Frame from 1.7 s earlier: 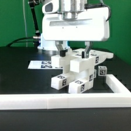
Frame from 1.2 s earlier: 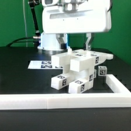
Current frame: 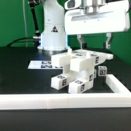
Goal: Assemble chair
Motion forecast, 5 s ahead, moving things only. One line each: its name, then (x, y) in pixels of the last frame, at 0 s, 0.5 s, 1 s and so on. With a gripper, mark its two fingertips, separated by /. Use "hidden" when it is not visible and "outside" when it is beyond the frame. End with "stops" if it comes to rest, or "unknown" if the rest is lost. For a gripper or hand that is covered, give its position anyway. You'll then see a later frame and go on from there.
white toy chair: (79, 69) (79, 69) (79, 69) (79, 69) (78, 69) (78, 69) (75, 70) (65, 72) (59, 73) stops
gripper: (86, 48)/(105, 48) (87, 53)/(105, 53) (88, 54)/(108, 55) (85, 56)/(104, 56) (85, 56)/(104, 56) (84, 56)/(103, 57) (78, 56)/(97, 57) (65, 58)/(85, 59) (72, 54)/(92, 54) (90, 46)/(111, 45) (93, 46)/(114, 46)

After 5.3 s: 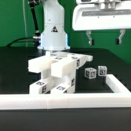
white cube nut with tags: (102, 71) (102, 71) (102, 71) (102, 71) (102, 71) (102, 71) (102, 71) (102, 71) (103, 71) (104, 70) (106, 65)
gripper: (94, 45)/(115, 44) (98, 45)/(118, 44) (97, 45)/(118, 45) (97, 52)/(116, 51) (97, 53)/(116, 53) (97, 60)/(115, 60) (96, 65)/(114, 66) (96, 67)/(113, 68) (97, 68)/(111, 69) (101, 68)/(108, 69) (103, 60)/(111, 60)

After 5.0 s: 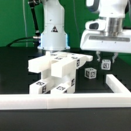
white cube nut with tags: (106, 65) (106, 51) (101, 48) (93, 42) (78, 41) (74, 43) (70, 45) (67, 48) (68, 49) (69, 50) (70, 50)
gripper: (103, 60)/(111, 60) (102, 48)/(111, 48) (94, 44)/(103, 44) (87, 40)/(96, 39) (73, 39)/(82, 39) (68, 40)/(77, 40) (62, 42)/(72, 42) (60, 45)/(70, 45) (62, 46)/(71, 46) (63, 47)/(72, 46) (63, 47)/(73, 46)

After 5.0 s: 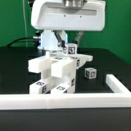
white toy chair: (59, 73) (59, 73) (58, 73) (58, 72) (57, 73) (56, 73) (56, 73) (55, 73) (55, 73) stops
white cube nut with tags: (70, 50) (70, 50) (70, 51) (69, 52) (68, 52) (67, 52) (67, 52) (66, 52) (65, 52) (65, 52) (64, 52)
gripper: (63, 47)/(73, 46) (64, 47)/(73, 47) (64, 47)/(74, 47) (62, 49)/(72, 48) (60, 49)/(70, 49) (60, 49)/(69, 49) (59, 49)/(68, 49) (59, 49)/(68, 49) (59, 49)/(68, 49) (59, 49)/(69, 49) (60, 48)/(70, 50)

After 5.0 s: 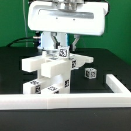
gripper: (60, 48)/(70, 50) (62, 48)/(70, 50) (61, 48)/(72, 50) (56, 49)/(78, 51) (53, 49)/(77, 50) (53, 50)/(75, 50) (47, 47)/(68, 45) (52, 48)/(74, 46) (51, 49)/(72, 46) (50, 51)/(72, 48) (55, 50)/(67, 49)

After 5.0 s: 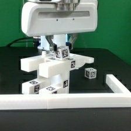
gripper: (55, 50)/(67, 49) (56, 50)/(66, 49) (56, 50)/(66, 50) (56, 49)/(67, 50) (57, 49)/(66, 50) (57, 48)/(68, 51) (52, 48)/(75, 51) (51, 49)/(75, 51) (51, 51)/(73, 51) (54, 52)/(68, 51) (57, 52)/(65, 51)

